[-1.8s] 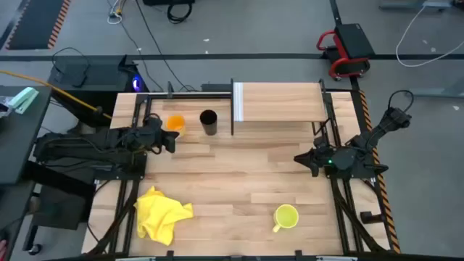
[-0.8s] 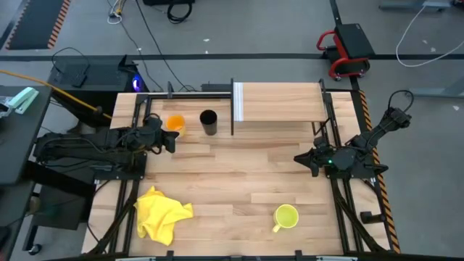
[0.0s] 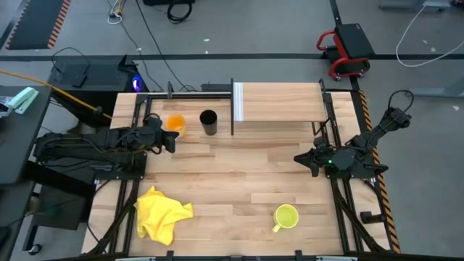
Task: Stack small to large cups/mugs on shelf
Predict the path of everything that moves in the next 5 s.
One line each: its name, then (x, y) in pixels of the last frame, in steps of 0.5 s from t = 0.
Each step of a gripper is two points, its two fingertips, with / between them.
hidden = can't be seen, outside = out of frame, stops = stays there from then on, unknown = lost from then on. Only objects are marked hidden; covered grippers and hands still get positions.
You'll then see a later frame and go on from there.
robot's left gripper: (179, 133)/(179, 134) (179, 133)/(179, 133) (180, 132)/(180, 133) (180, 132)/(180, 132) (180, 134)/(181, 134) (182, 133)/(182, 133) (182, 134)/(183, 134) (184, 140)/(184, 140) (184, 143)/(185, 143) stops
robot's right gripper: (294, 159)/(294, 158) (294, 159)/(294, 158) (293, 155)/(294, 155) (301, 139)/(299, 139) (325, 140)/(321, 138) (305, 157)/(303, 155) (312, 197)/(314, 195) (296, 217)/(299, 215) (294, 209)/(297, 208) (294, 211)/(298, 210) (293, 216)/(297, 215)

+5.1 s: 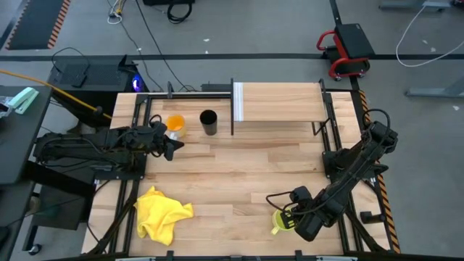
yellow-green mug: (284, 220) (282, 221) (283, 217) (284, 214) (282, 208) (277, 186) (278, 146) (283, 117) (290, 111) (297, 105) (301, 103)
robot's right gripper: (294, 217)/(297, 216) (295, 215)/(298, 214) (295, 216)/(299, 215) (292, 209)/(296, 208) (292, 202)/(292, 202) (288, 183)/(288, 183) (284, 136)/(284, 136) (297, 104)/(297, 104) (307, 92)/(307, 92) (310, 97)/(311, 96) (311, 99)/(312, 99)

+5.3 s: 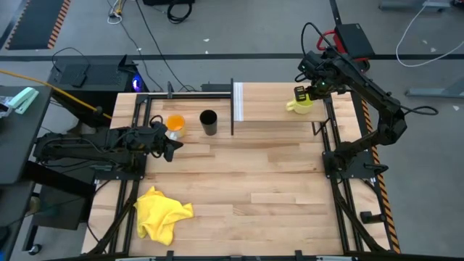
robot's right gripper: (312, 99)/(314, 98) (312, 97)/(317, 97) (317, 96)/(322, 96) (311, 107)/(311, 107) (287, 122)/(287, 122) (304, 114)/(304, 114) (310, 106)/(310, 106) (314, 101)/(314, 101) (293, 95)/(293, 95) (290, 95)/(290, 95) (290, 98)/(290, 98)

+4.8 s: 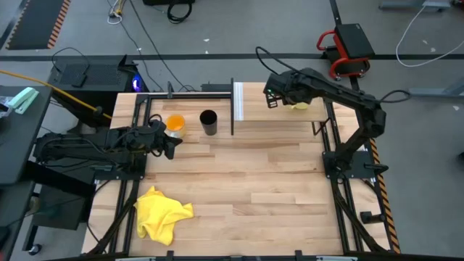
robot's right gripper: (287, 97)/(287, 97) (291, 100)/(291, 100) (290, 101)/(290, 101) (290, 102)/(290, 102) (288, 100)/(288, 100) (292, 108)/(292, 108) (292, 105)/(292, 105) (291, 115)/(291, 115) (286, 127)/(286, 127) (283, 116)/(283, 116) (276, 103)/(276, 103)

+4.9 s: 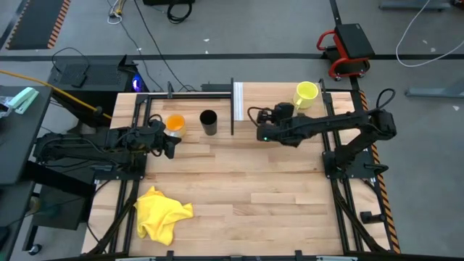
robot's right gripper: (276, 106)/(276, 106) (281, 101)/(281, 101) (286, 102)/(286, 102) (291, 105)/(291, 105) (294, 107)/(294, 107) (299, 109)/(299, 109) (303, 110)/(303, 110) (305, 111)/(305, 111) (298, 112)/(298, 112) (270, 122)/(270, 121) (265, 143)/(265, 143)

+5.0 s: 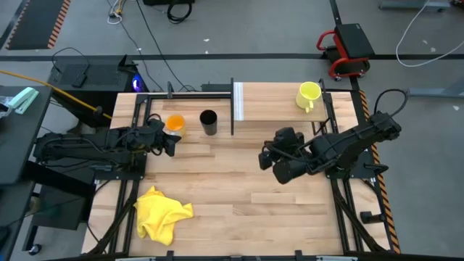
white mug with orange interior: (175, 127) (175, 127) (175, 127) (175, 127) (175, 127) (176, 127) (179, 128) (185, 136) (198, 150) (211, 159) (216, 161)
robot's left gripper: (181, 137)/(181, 138) (179, 130)/(179, 130) (161, 114)/(163, 115) (161, 116)/(166, 116) (165, 117)/(171, 118) (166, 118)/(171, 120) (169, 122)/(172, 123) (177, 129)/(178, 130) (188, 144)/(189, 144) (207, 151)/(208, 152) (209, 156)/(209, 156)
robot's right gripper: (265, 143)/(265, 143) (263, 149)/(263, 149) (264, 151)/(265, 150) (267, 161)/(268, 160) (267, 161)/(268, 160) (266, 161)/(268, 159) (266, 161)/(267, 159) (270, 160)/(271, 159) (287, 173)/(288, 172) (293, 197)/(294, 196) (282, 185)/(282, 184)

